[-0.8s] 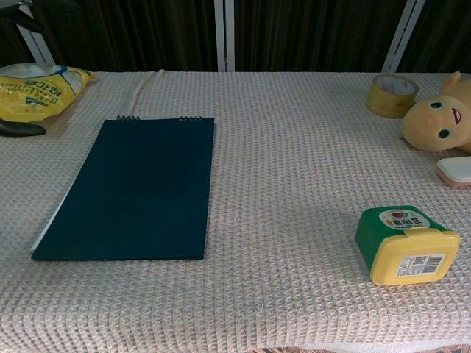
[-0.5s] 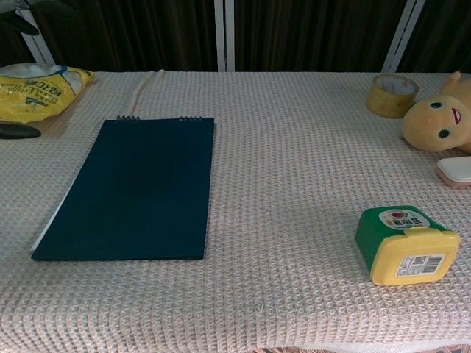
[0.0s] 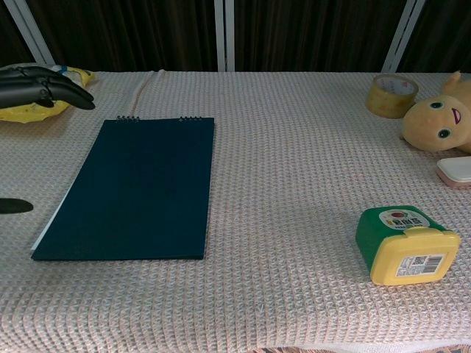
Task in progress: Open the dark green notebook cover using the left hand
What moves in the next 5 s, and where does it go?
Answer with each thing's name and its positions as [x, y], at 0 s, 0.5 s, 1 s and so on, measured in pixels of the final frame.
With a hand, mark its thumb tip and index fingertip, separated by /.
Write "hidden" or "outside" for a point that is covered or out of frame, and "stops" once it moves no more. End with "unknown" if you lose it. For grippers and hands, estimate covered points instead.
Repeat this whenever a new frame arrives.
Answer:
dark green spiral notebook: [136, 190] [136, 190] [136, 190] [136, 190] [137, 188] [138, 185] [140, 180] [141, 177] [141, 175] [141, 158] [143, 137]
left robot hand: [33, 207]/[94, 107] [64, 250]/[119, 172] [81, 265]/[125, 196] [88, 263]/[127, 205] [89, 257]/[119, 214] [89, 251]/[112, 218] [88, 232]/[99, 222] [89, 215]/[94, 214] [97, 167]/[101, 166] [135, 82]/[141, 83] [143, 30]/[150, 27]

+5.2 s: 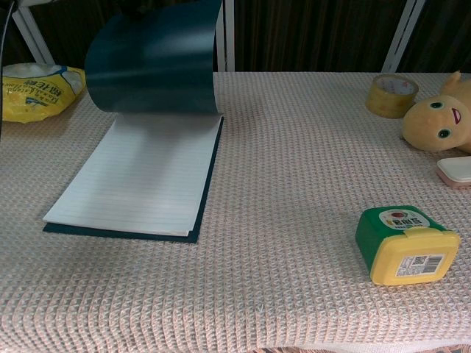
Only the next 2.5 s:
dark green spiral notebook: [144, 128] [147, 125] [152, 132] [153, 144] stops

